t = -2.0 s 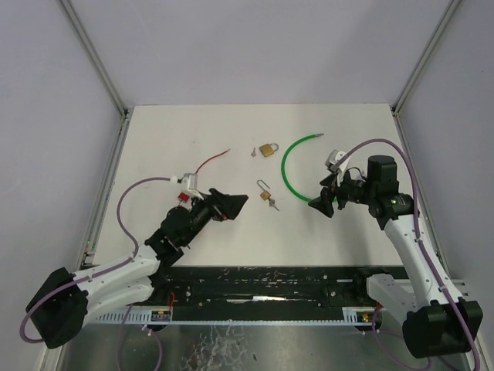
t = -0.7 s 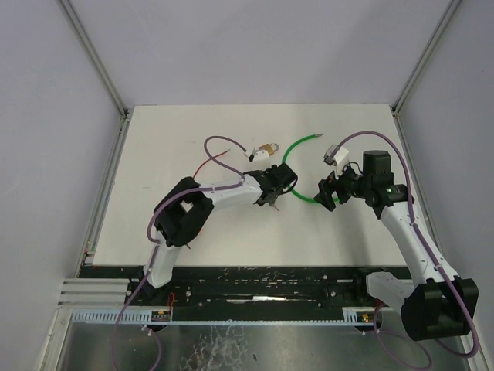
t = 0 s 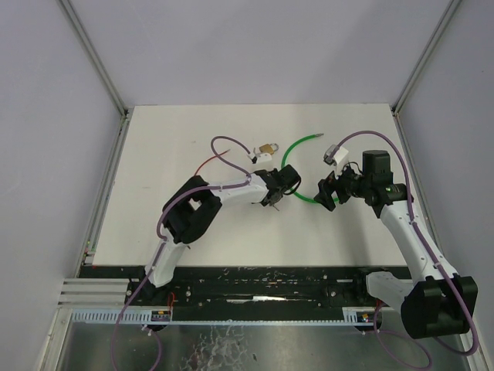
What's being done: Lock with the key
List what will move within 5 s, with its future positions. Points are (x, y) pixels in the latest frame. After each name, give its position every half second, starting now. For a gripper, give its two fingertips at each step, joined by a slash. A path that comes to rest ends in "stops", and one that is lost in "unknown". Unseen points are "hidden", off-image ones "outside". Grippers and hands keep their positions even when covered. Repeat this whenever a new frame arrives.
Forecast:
small silver keys on ring: (273, 204) (273, 204) (273, 204) (273, 204) (272, 205) (265, 212) (269, 214) hidden hidden hidden (282, 222)
robot's left gripper: (254, 195)/(268, 192) (256, 194)/(269, 191) (258, 195)/(267, 192) (257, 195)/(268, 192) (259, 196)/(266, 194) (257, 198)/(265, 198) (276, 196)/(283, 199) (290, 198)/(294, 205) (291, 207)/(293, 214) stops
robot's right gripper: (315, 198)/(330, 182) (315, 198)/(329, 182) (315, 198)/(329, 181) (315, 198)/(329, 181) (314, 198)/(328, 182) (310, 200)/(322, 184) (307, 202)/(314, 180) (309, 213)/(309, 185) (307, 214)/(306, 190) (305, 216)/(304, 198) (304, 210)/(304, 207)

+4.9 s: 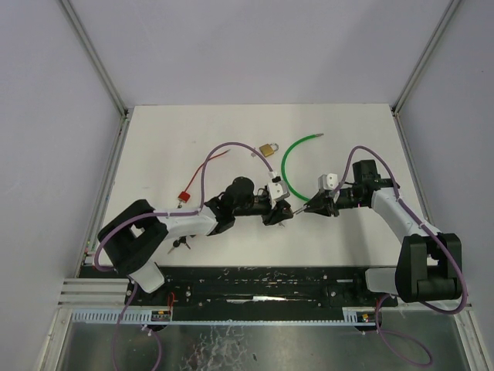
small silver keys on ring: (282, 222) hidden (279, 208) (278, 209) (277, 211) (277, 212) hidden (272, 220) hidden hidden hidden
robot's left gripper: (292, 208)/(294, 216) (286, 197)/(293, 215) (260, 177)/(274, 201) (278, 198)/(286, 225) (289, 200)/(292, 215) (291, 207)/(292, 216) (290, 212)/(291, 215) stops

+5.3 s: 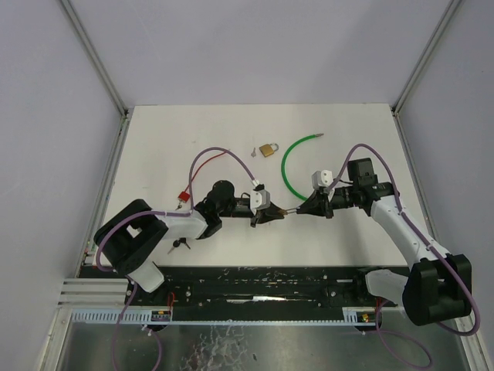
small long-shackle brass padlock: (286, 212) (282, 216) (279, 216) (283, 211) (292, 203) (293, 203) (293, 202) (293, 202) (295, 201) (299, 195) (299, 193)
small silver keys on ring: hidden hidden hidden hidden (276, 208) (277, 209) (279, 208) (279, 207) (278, 208) (273, 201) (260, 187)
robot's left gripper: (286, 213)/(286, 216) (281, 218)/(281, 221) (277, 220)/(278, 223) (279, 200)/(282, 219) (270, 191)/(276, 211) (278, 194)/(281, 205) (281, 197)/(282, 206) (283, 201)/(284, 205) (283, 203)/(283, 205) (275, 197)/(276, 198) (256, 162)/(256, 162)
robot's right gripper: (296, 210)/(296, 210) (291, 215)/(291, 215) (285, 217)/(285, 217) (295, 207)/(295, 207) (304, 202)/(304, 202) (305, 202)/(305, 202) (305, 202)/(305, 202) (304, 202)/(304, 202) (306, 201)/(306, 201) (312, 195)/(312, 195) (310, 192)/(310, 192)

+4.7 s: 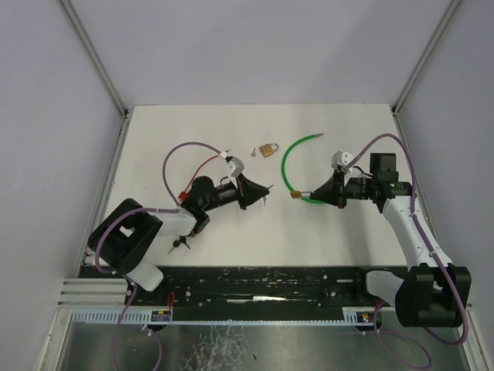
small long-shackle brass padlock: (299, 194) (299, 192) (299, 189) (298, 189) (272, 182) (250, 178) stops
small silver keys on ring: (266, 193) (255, 182) (244, 170) stops
robot's left gripper: (268, 188)/(269, 189) (247, 167)/(248, 167) (242, 167)/(244, 165) (233, 172)/(238, 168) (206, 155)/(226, 158) (208, 161)/(227, 167) (207, 163)/(226, 171) (214, 161)/(232, 168) (219, 159)/(245, 168) (223, 161)/(249, 171) (199, 155)/(226, 154)
robot's right gripper: (311, 195)/(311, 195) (310, 190)/(310, 190) (310, 191)/(310, 191) (309, 190)/(309, 190) (281, 182)/(281, 182) (257, 179)/(257, 179) (257, 176)/(265, 174) (284, 178)/(293, 167) (303, 198)/(311, 185) (302, 205)/(309, 193) (301, 201)/(308, 189)

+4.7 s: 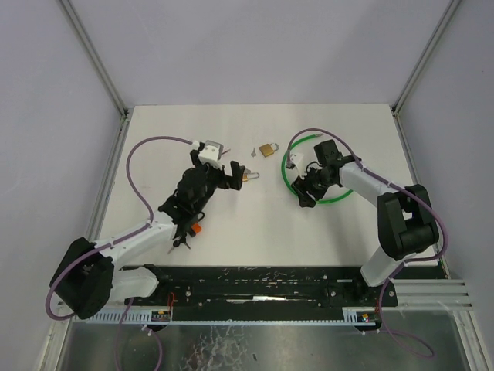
red cable lock: (197, 175) (197, 175) (197, 175) (197, 175) (197, 174) (197, 169) (214, 163) (259, 163) (271, 168) (280, 174) (288, 180)
robot's left gripper: (218, 159)/(245, 167) (195, 157)/(218, 153) (180, 169)/(199, 166) (183, 186)/(194, 186) (186, 187)/(192, 187) (189, 186)/(190, 186) (202, 176)/(203, 176) (246, 182)/(247, 182) (268, 179)/(269, 180) stops
robot's right gripper: (301, 205)/(309, 193) (299, 198)/(306, 185) (295, 197)/(302, 184) (295, 198)/(301, 186) (295, 198)/(301, 186) (294, 198)/(300, 187) (292, 200)/(296, 186) (302, 213)/(299, 181) (309, 183)/(307, 153) (306, 179)/(308, 160) (304, 179)/(304, 179)

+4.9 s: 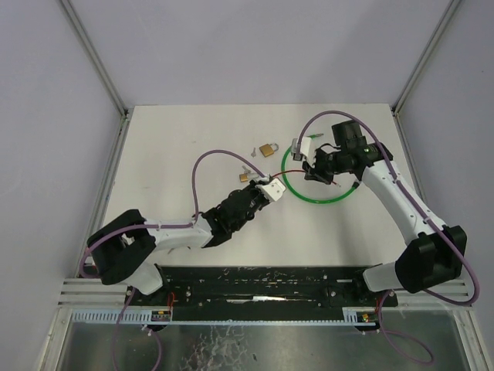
red cable lock: (287, 178) (289, 187) (289, 193) (288, 194) (288, 195) (288, 195) (289, 194) (293, 190) (296, 186) (300, 195) (307, 205)
robot's left gripper: (269, 180)/(270, 181) (256, 173)/(272, 188) (266, 200)/(279, 217) (244, 207)/(259, 218) (261, 196)/(272, 209) (258, 204)/(266, 217) (267, 208)/(270, 214) (268, 209)/(270, 212) (268, 203)/(270, 206) (279, 211)/(282, 215) (282, 214)/(285, 218)
robot's right gripper: (306, 177)/(306, 177) (310, 181)/(310, 181) (305, 192)/(305, 192) (302, 191)/(302, 191) (301, 192)/(301, 192) (302, 193)/(302, 193) (301, 193)/(301, 193) (302, 193)/(302, 192) (307, 204)/(312, 176) (311, 209)/(309, 181) (297, 213)/(294, 197)

